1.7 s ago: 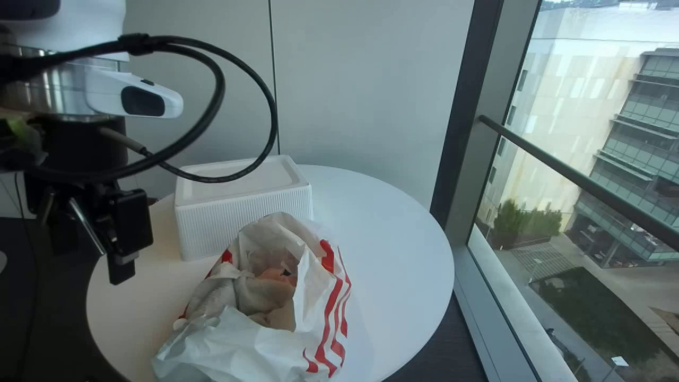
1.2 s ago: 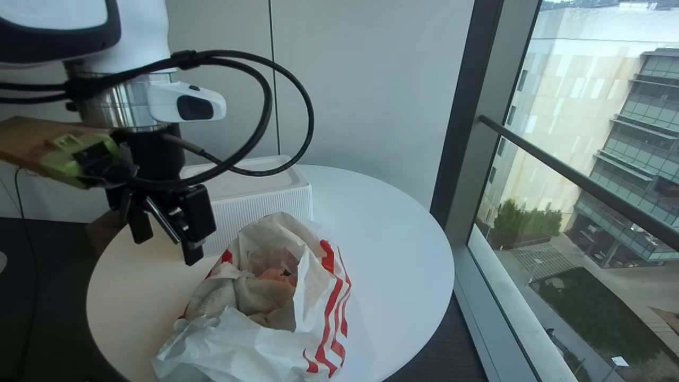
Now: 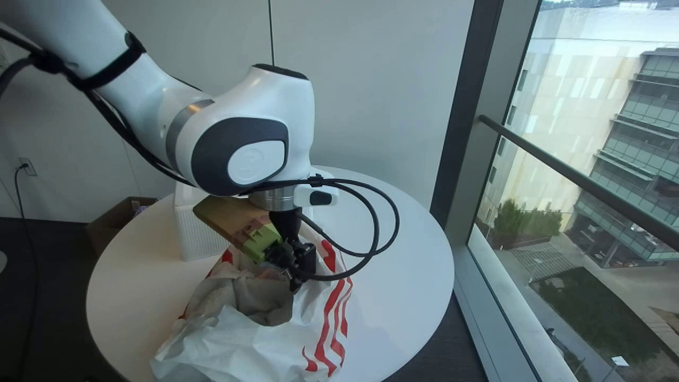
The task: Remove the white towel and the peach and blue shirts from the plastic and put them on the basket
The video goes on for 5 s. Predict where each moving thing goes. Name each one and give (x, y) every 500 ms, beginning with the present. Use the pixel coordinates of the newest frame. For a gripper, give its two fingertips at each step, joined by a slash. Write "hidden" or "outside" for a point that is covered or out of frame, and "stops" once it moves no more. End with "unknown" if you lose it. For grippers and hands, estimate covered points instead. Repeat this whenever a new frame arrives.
white towel: (240, 299) (246, 294) (245, 296) (242, 301) (241, 300) (243, 283) (220, 237) (185, 177) (216, 152) (227, 155) (229, 166)
gripper: (293, 289)/(260, 264) (306, 296)/(278, 269) (288, 327)/(264, 293) (278, 340)/(264, 316) (265, 334)/(262, 329) (257, 286)/(254, 282) (233, 195)/(229, 192) (184, 128)/(180, 127) (209, 107)/(206, 107) (224, 112)/(221, 112) (230, 134)/(226, 134)

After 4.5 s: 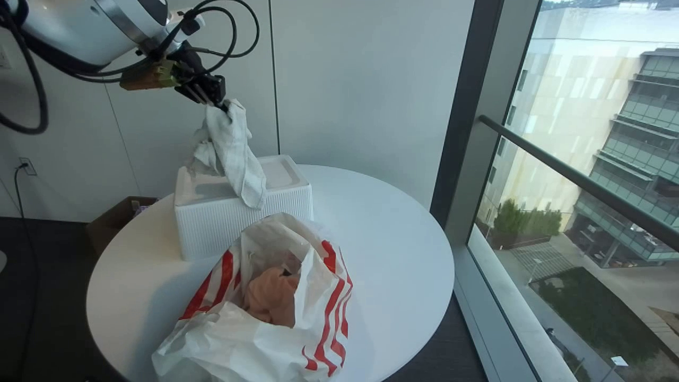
white towel: (228, 155) (230, 167) (227, 178) stops
gripper: (225, 113)/(222, 113) (229, 135)/(225, 135) (222, 132)/(199, 131) (231, 143)/(198, 143) (244, 191)/(213, 180) (278, 240)/(251, 216) (286, 282)/(264, 253) (286, 307)/(268, 273) (286, 292)/(267, 257) (242, 308)/(222, 267) (242, 325)/(221, 286)

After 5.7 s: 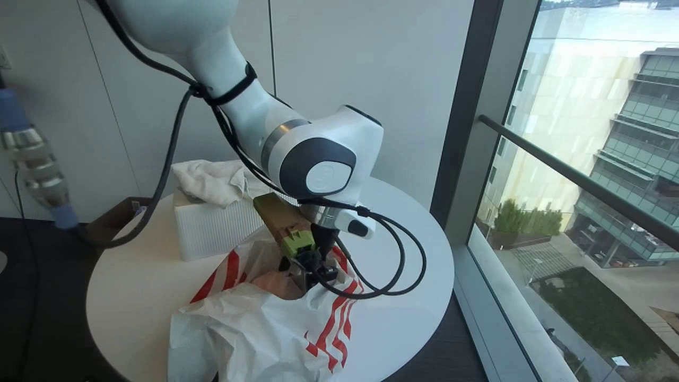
peach shirt: (277, 293) (278, 294) (278, 294) (274, 295) (249, 288) (229, 227) (205, 166) (207, 129) (239, 139) (240, 159) (236, 163)
gripper: (304, 307)/(283, 274) (298, 331)/(281, 294) (291, 328)/(281, 306) (287, 314)/(284, 307) (255, 276)/(252, 269) (214, 203)/(211, 197) (185, 138)/(179, 134) (185, 104)/(179, 103) (228, 124)/(223, 124) (229, 151)/(223, 151) (220, 153)/(198, 150)

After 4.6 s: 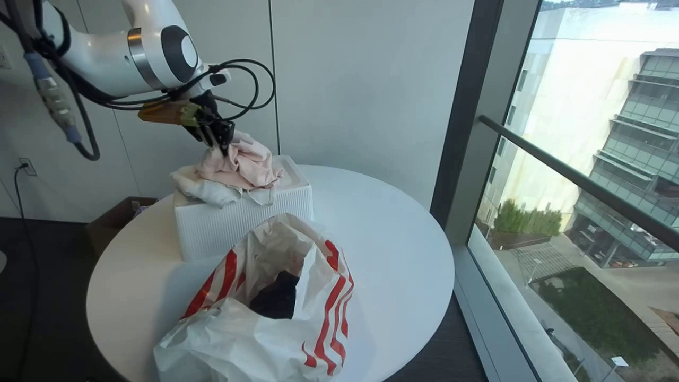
gripper: (226, 154)/(219, 153) (215, 149)/(190, 145) (198, 148)/(166, 137) (198, 200)/(171, 176) (258, 245)/(232, 214) (293, 266)/(274, 232) (304, 279)/(283, 241) (294, 288)/(268, 245) (273, 321)/(245, 286) (302, 316)/(279, 283) (324, 311)/(304, 280)

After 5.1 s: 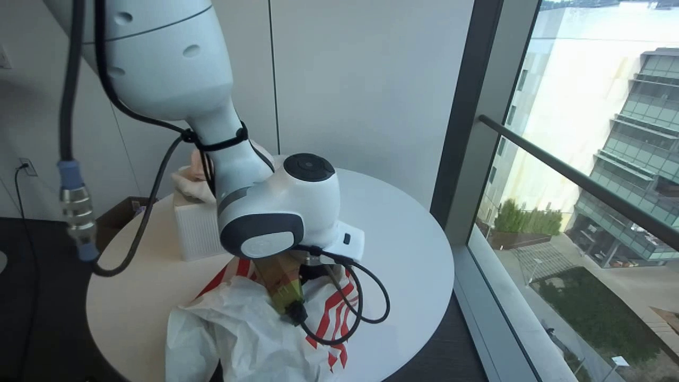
white plastic bag with red stripes: (263, 315) (258, 317) (253, 319) (244, 321) (243, 317) stops
gripper: (326, 312)/(307, 283) (324, 304)/(317, 294) (311, 298)/(307, 293) (281, 324)/(277, 318) (268, 251)/(263, 247) (253, 183)/(249, 181) (245, 231)/(238, 225) (280, 284)/(259, 260) (302, 311)/(278, 282) (297, 311)/(271, 286) (301, 314)/(282, 297)

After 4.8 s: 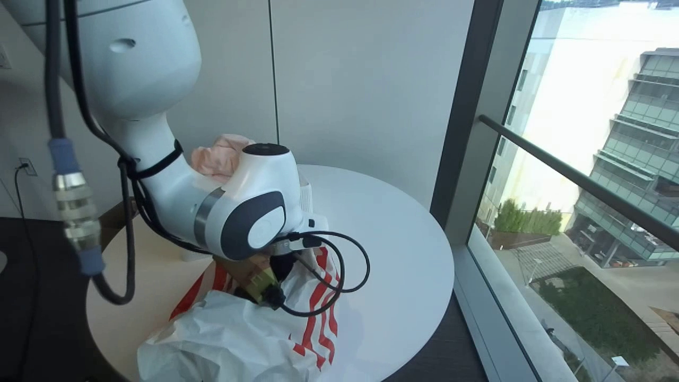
dark blue shirt: (256, 300) (257, 300) (249, 300) (241, 300) (222, 305) (196, 288) (200, 266) (198, 254) (173, 202) (173, 123) (219, 113)
white plastic bag with red stripes: (245, 315) (246, 315) (246, 315) (245, 315) (241, 316) (226, 314) (222, 311) (221, 310) (224, 309) stops
gripper: (302, 315)/(277, 293) (297, 310)/(287, 302) (298, 302)/(294, 299) (293, 287)/(290, 283) (219, 277)/(216, 273) (199, 241)/(197, 237) (202, 212)/(200, 207) (201, 213)/(199, 208) (167, 137)/(163, 133) (166, 57)/(162, 56) (213, 56)/(209, 56)

